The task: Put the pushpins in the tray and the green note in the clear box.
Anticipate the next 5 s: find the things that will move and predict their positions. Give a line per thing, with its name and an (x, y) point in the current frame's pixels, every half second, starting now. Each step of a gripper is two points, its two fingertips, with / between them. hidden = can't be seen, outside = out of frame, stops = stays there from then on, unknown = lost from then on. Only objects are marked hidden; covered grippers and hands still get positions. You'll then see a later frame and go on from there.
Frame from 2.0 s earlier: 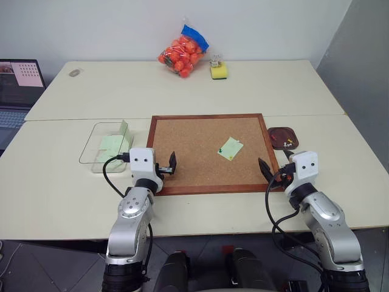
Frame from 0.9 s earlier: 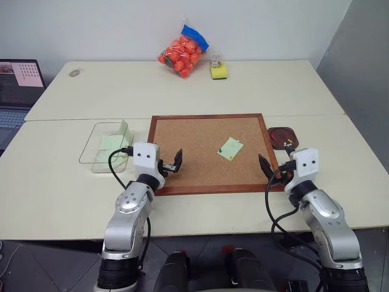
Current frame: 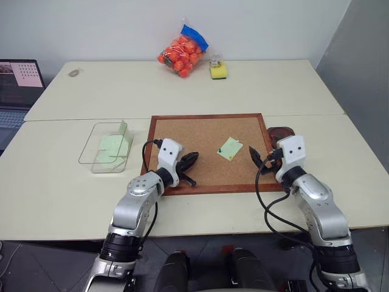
left gripper: (196, 152)/(199, 154) (202, 157)/(204, 159) stops
right gripper: (249, 146)/(274, 137) (229, 145)/(250, 134) (228, 144)/(246, 136) (236, 142)/(239, 140) (236, 141)/(239, 139) (235, 134)/(237, 133) (236, 136)/(238, 134) (234, 137)/(236, 135) (237, 136)/(239, 134) (239, 132)/(242, 131) (254, 130)/(256, 128)

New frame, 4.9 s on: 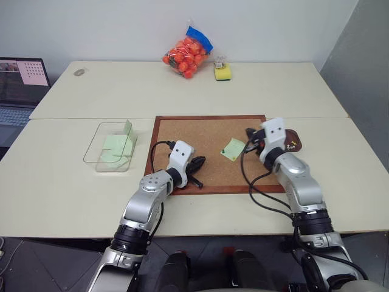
right gripper: (246, 130)/(248, 128) (288, 130)/(291, 128) (286, 134)/(289, 133) (273, 127)/(292, 123) (247, 143)/(268, 133) (226, 160)/(239, 146) (227, 158)/(233, 151) (227, 154)/(229, 152) (222, 147)/(224, 145) (267, 137)/(269, 136) (285, 135)/(288, 133)

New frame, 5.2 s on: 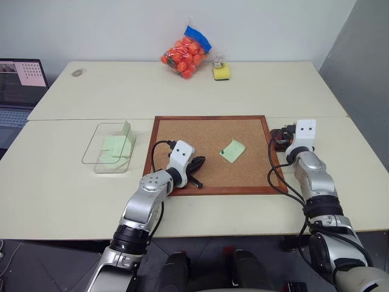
green paper note: (232, 151) (232, 151) (232, 151) (232, 151) (232, 151) (231, 146) (229, 142) hidden hidden hidden hidden
left gripper: (204, 156)/(205, 158) (204, 156)/(205, 158) (204, 156)/(205, 158) (203, 156)/(205, 158) (203, 156)/(205, 158) (203, 156)/(205, 158) (203, 156)/(205, 158) (206, 149)/(213, 154) (210, 138)/(227, 147) (216, 129)/(238, 140) (224, 124)/(245, 139)
right gripper: (285, 136)/(288, 134) (265, 134)/(278, 127) (238, 137)/(258, 124) (209, 158)/(224, 143) (210, 155)/(220, 145) (212, 148)/(218, 141) (214, 141)/(216, 138) (223, 128)/(225, 126) (238, 110)/(240, 108) (238, 104)/(240, 102) (235, 109)/(236, 107)

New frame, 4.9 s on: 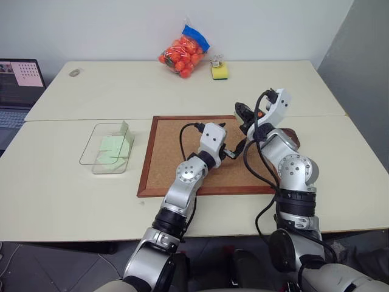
green paper note: hidden (243, 130) (235, 144) (234, 147) (234, 150) (234, 148) (235, 145) (234, 144) (237, 146) (239, 148) (241, 149)
left gripper: (226, 123)/(247, 137) (220, 128)/(237, 147) (235, 136)/(242, 165) (235, 144)/(242, 164) (238, 152)/(241, 158) (238, 149)/(240, 152) (240, 145)/(241, 148) (243, 141)/(244, 144) (244, 143)/(245, 145) (244, 145)/(246, 147) (245, 146)/(247, 148)
right gripper: (235, 105)/(236, 103) (234, 126)/(235, 124) (229, 142)/(230, 140) (229, 144)/(230, 142) (230, 146)/(231, 144) (238, 137)/(238, 135) (248, 122)/(249, 121) (270, 111)/(272, 109) (271, 118)/(278, 115) (272, 124)/(285, 121) (271, 127)/(294, 122)

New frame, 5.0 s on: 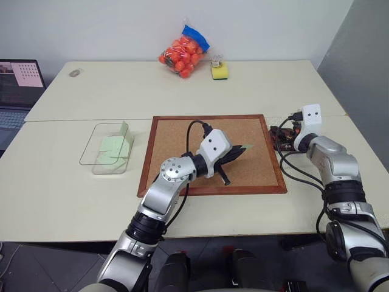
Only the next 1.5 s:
left gripper: (245, 146)/(247, 148) (189, 128)/(191, 129) (132, 119)/(134, 119) (96, 132)/(99, 131)
right gripper: (271, 127)/(294, 122) (248, 134)/(269, 120) (226, 137)/(245, 118) (219, 138)/(236, 119)

